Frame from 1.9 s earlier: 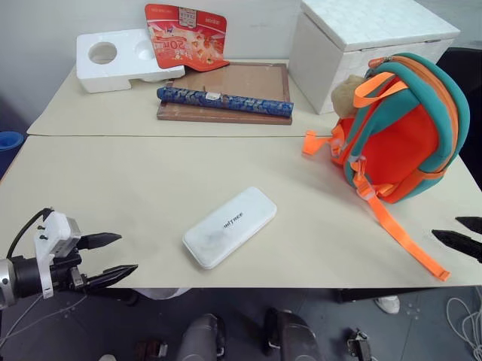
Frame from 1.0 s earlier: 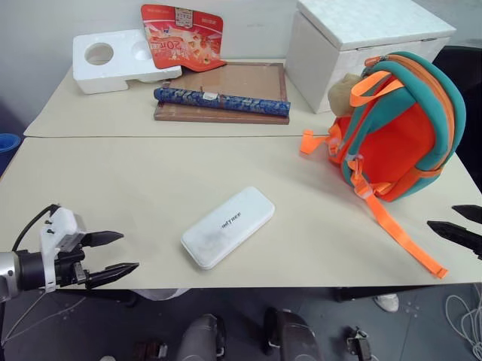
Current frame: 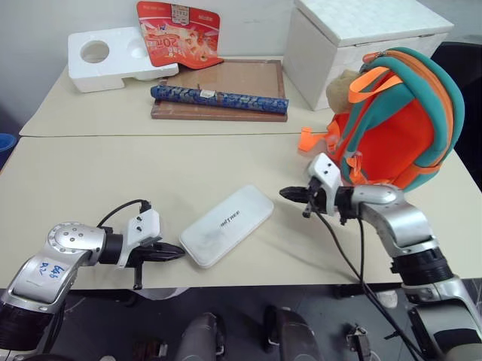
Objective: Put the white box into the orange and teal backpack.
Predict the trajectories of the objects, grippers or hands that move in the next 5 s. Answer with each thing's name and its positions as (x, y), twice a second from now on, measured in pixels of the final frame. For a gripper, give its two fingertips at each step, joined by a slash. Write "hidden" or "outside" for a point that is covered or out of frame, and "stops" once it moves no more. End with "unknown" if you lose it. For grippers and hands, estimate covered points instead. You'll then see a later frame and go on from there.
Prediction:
white box: (229, 228) (239, 215) (236, 215) (237, 215) (238, 216) (233, 220) (234, 215) (233, 211) (233, 205) (234, 155) (222, 121)
orange and teal backpack: (401, 127) (401, 127) (401, 127) (401, 127) (398, 126) (385, 123) (395, 125) (395, 126) (394, 126) (389, 124) (383, 121)
beige plush bear keychain: (349, 92) (349, 92) (349, 92) (350, 93) (350, 96) (335, 93) (346, 95) (347, 96) (344, 95) (339, 93) (329, 96)
left gripper: (185, 251)/(185, 253) (191, 221)/(191, 224) (183, 220)/(185, 223) (187, 212)/(192, 210) (200, 211)/(208, 207) (188, 219)/(195, 217) (208, 218)/(215, 215) (215, 216)/(223, 213) (214, 211)/(221, 208) (212, 169)/(219, 163) (202, 138)/(208, 131)
right gripper: (280, 190)/(279, 193) (285, 202)/(285, 204) (284, 211)/(283, 213) (284, 206)/(283, 208) (287, 205)/(286, 207) (293, 214)/(292, 216) (287, 217)/(286, 220) (282, 221)/(281, 224) (287, 215)/(286, 217) (337, 167)/(319, 170) (348, 141)/(324, 139)

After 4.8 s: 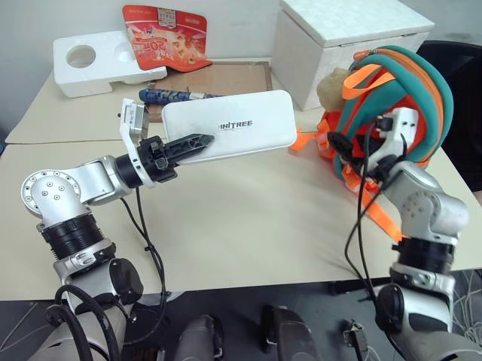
white box: (230, 126) (210, 112) (197, 94) (221, 81) (246, 88) (251, 116) (306, 134) hidden hidden hidden hidden
orange and teal backpack: (388, 120) (375, 124) (360, 133) (353, 146) (355, 151) (360, 151) (361, 155) (357, 154) (357, 154) (362, 159) (364, 164)
beige plush bear keychain: (337, 89) (316, 106) (299, 128) (299, 149) (305, 154) (310, 155) (304, 157) (291, 149) (282, 128) (283, 123) (273, 125)
left gripper: (209, 144)/(215, 137) (191, 129)/(197, 122) (180, 112)/(185, 105) (197, 102)/(204, 97) (220, 109)/(226, 109) (230, 124)/(232, 137) (288, 138)/(286, 155) (268, 138)/(264, 170) (266, 114)/(269, 154) (280, 106)/(286, 140) (270, 114)/(270, 130)
right gripper: (357, 136)/(328, 134) (334, 149)/(318, 146) (325, 165)/(320, 162) (343, 183)/(339, 180) (344, 190)/(340, 187) (350, 188)/(346, 186) (340, 189)/(335, 187) (331, 191)/(327, 189) (327, 192)/(322, 190) (326, 198)/(321, 196) (329, 204)/(325, 202)

